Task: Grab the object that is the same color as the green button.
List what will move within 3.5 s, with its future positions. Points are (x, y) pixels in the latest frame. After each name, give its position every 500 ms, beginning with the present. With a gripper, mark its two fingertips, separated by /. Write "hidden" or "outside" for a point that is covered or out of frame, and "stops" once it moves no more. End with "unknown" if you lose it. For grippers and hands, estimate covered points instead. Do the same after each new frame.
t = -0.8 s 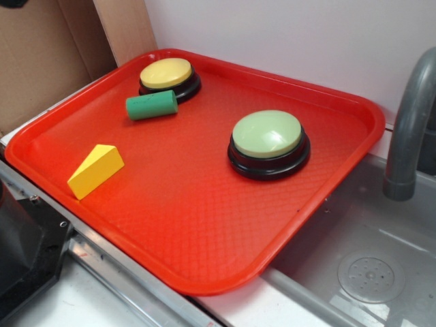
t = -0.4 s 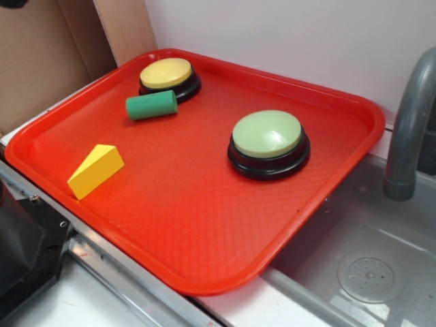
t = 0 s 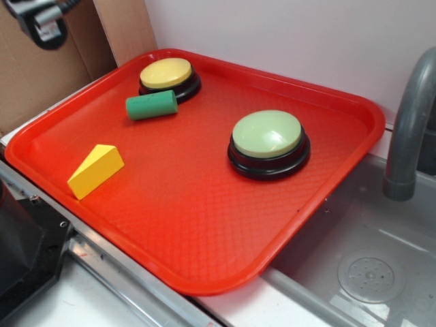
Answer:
green cylinder block: (151, 105) (152, 105) (154, 105) (157, 104) (158, 104) (160, 104) (170, 103) (172, 106)
robot's right gripper: (32, 15)/(57, 35) (87, 62)/(105, 93) (118, 86)/(135, 112) (137, 95)/(153, 118) (140, 97)/(156, 119) (142, 106)/(158, 126) (152, 113)/(166, 123) (148, 113)/(165, 121)

